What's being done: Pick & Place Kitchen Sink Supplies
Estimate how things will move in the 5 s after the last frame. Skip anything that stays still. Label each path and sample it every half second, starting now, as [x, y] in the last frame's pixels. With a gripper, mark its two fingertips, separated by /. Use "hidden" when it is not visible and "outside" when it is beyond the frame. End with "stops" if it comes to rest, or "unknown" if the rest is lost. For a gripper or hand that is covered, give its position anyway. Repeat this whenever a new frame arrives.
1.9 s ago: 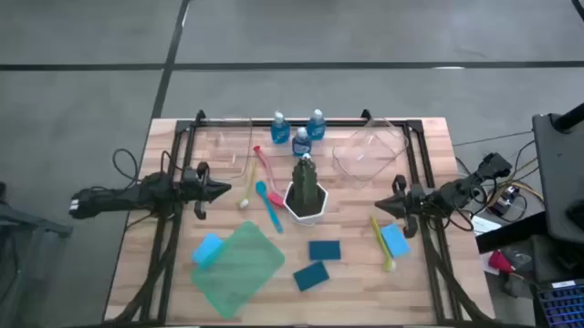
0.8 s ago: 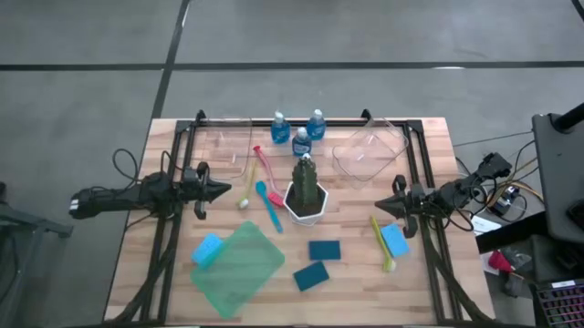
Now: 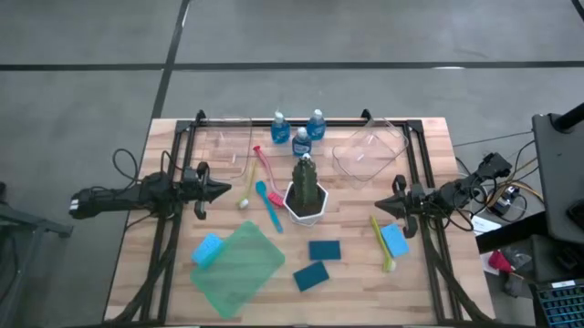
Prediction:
robot's right gripper: [374, 205]/[374, 205] [376, 203]/[376, 203] [373, 197]/[373, 196] [367, 222]/[370, 219] [385, 235]/[399, 227] [388, 241]/[407, 230] [388, 244]/[406, 234] [386, 244]/[405, 235] [386, 244]/[403, 234] [388, 241]/[402, 234] [384, 242]/[396, 236]

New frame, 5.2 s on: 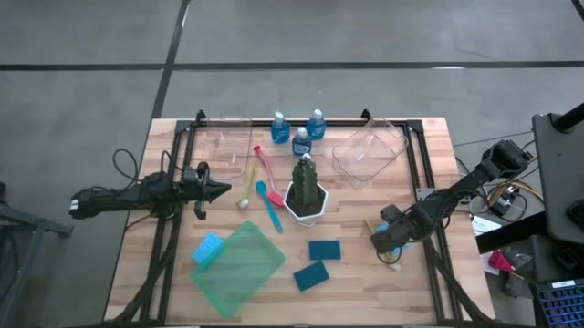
light blue sponge: [391, 238] [387, 224] [383, 211] [379, 198] [375, 165] [372, 144] [372, 136] [371, 142] [368, 153] [366, 157] [365, 159]
robot's right gripper: [384, 243]/[396, 237] [387, 241]/[400, 234] [386, 232]/[400, 225] [372, 201]/[386, 194] [368, 165]/[381, 158] [363, 148]/[375, 139] [367, 141]/[377, 131] [364, 150]/[373, 141] [362, 158]/[372, 150] [359, 162]/[368, 155] [359, 164]/[368, 156]

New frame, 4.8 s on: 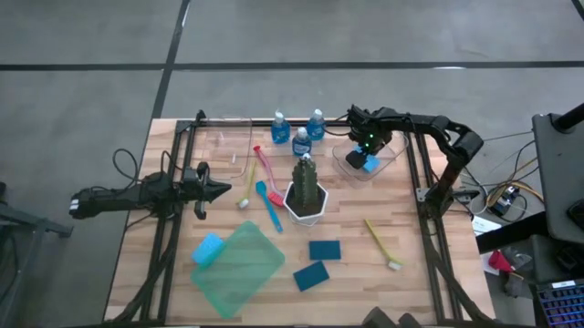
robot's right gripper: [359, 164]/[368, 156] [358, 165]/[368, 156] [359, 164]/[371, 153] [360, 158]/[373, 148] [356, 176]/[369, 164] [350, 215]/[356, 196] [342, 244]/[345, 223] [335, 262]/[334, 240] stops

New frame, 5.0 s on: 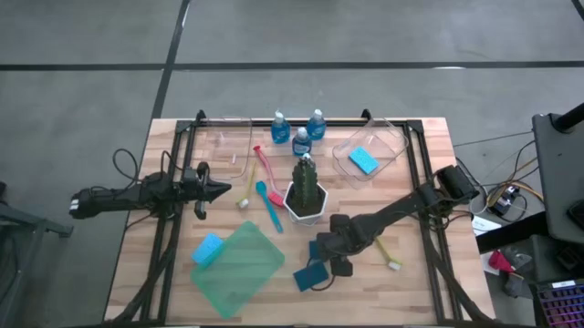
dark blue sponge: [324, 250] [324, 250] [324, 250] [324, 249] [322, 248] [335, 261] [353, 235] [364, 195] [366, 164] [372, 143] [374, 142]
robot's right gripper: [332, 260]/[332, 239] [333, 262]/[333, 241] [331, 260]/[332, 239] [331, 257]/[331, 240] [330, 258]/[331, 242] [346, 271]/[345, 254] [364, 248]/[370, 232] [370, 211]/[380, 198] [368, 180]/[380, 170] [373, 157]/[387, 149] [374, 158]/[387, 151]

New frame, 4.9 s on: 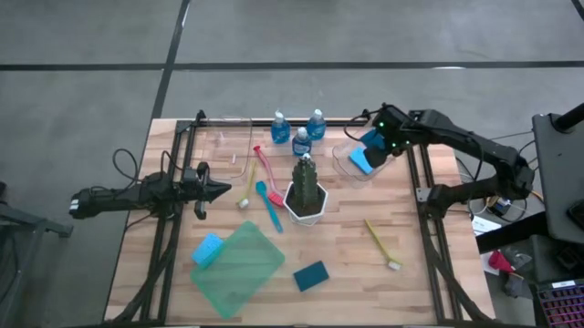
dark blue sponge: [375, 141] [370, 146] [365, 151] [364, 152] [364, 152] [363, 158] stops
robot's right gripper: [374, 157]/[387, 150] [369, 160]/[381, 153] [365, 164]/[376, 156] [365, 164]/[376, 156] [364, 165]/[376, 158] [367, 171]/[378, 163] [362, 168]/[373, 161] [363, 169]/[374, 161] [363, 169]/[375, 161] [363, 169]/[377, 160] [365, 164]/[379, 155]

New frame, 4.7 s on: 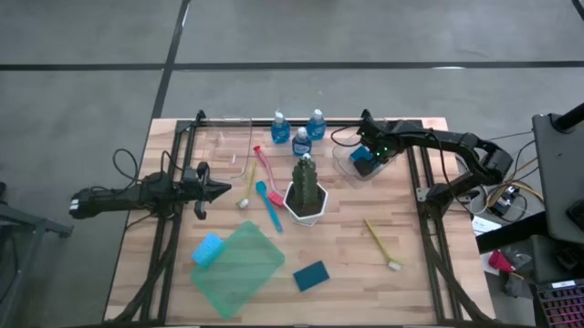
robot's right gripper: [365, 169]/[379, 159] [365, 169]/[378, 160] [365, 191]/[373, 178] [355, 240]/[352, 220] [335, 271]/[330, 247] [317, 285]/[310, 262] [317, 286]/[311, 264] [316, 285]/[310, 263] [316, 287]/[311, 265] [317, 285]/[313, 267] [324, 298]/[323, 279]

